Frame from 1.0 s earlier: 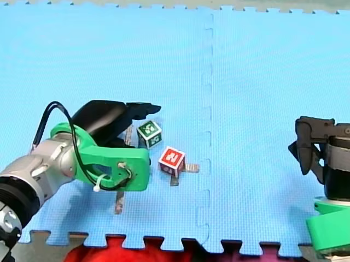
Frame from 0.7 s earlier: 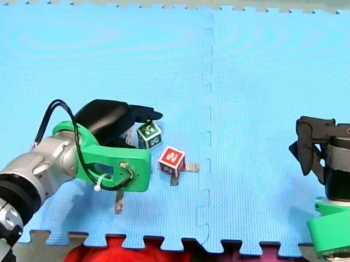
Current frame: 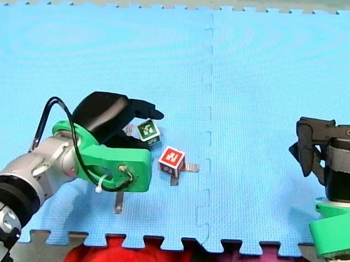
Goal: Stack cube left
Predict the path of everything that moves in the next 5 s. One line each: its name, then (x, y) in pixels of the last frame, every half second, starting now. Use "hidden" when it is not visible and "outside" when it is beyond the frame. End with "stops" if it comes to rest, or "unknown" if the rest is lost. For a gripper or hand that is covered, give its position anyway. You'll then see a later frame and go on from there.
green cube: (149, 133) (153, 118) (154, 109) (156, 124) (161, 140) (167, 146) (166, 147) (166, 144) (170, 135) (170, 134) (170, 140)
robot's left hand: (128, 143) (129, 131) (130, 120) (122, 132) (136, 146) (143, 155) (141, 154) (141, 153) (146, 141) (145, 141) (144, 148)
robot's right hand: (279, 141) (278, 142) (277, 145) (277, 144) (278, 143) (274, 142) (270, 139) (270, 138) (270, 139) (271, 137) (272, 136)

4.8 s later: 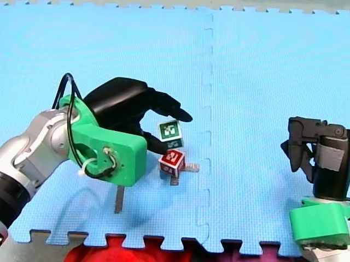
green cube: (171, 135) (168, 147) (167, 151) (166, 151) (167, 145) stops
robot's left hand: (145, 142) (144, 153) (142, 156) (141, 157) (143, 155) (144, 153) (140, 151) (100, 116) (75, 128) (102, 136) (121, 121)
robot's right hand: (272, 137) (272, 136) (269, 136) (266, 137) (265, 136) (263, 135) (260, 134) (266, 140) (272, 140) (270, 141) (274, 141)

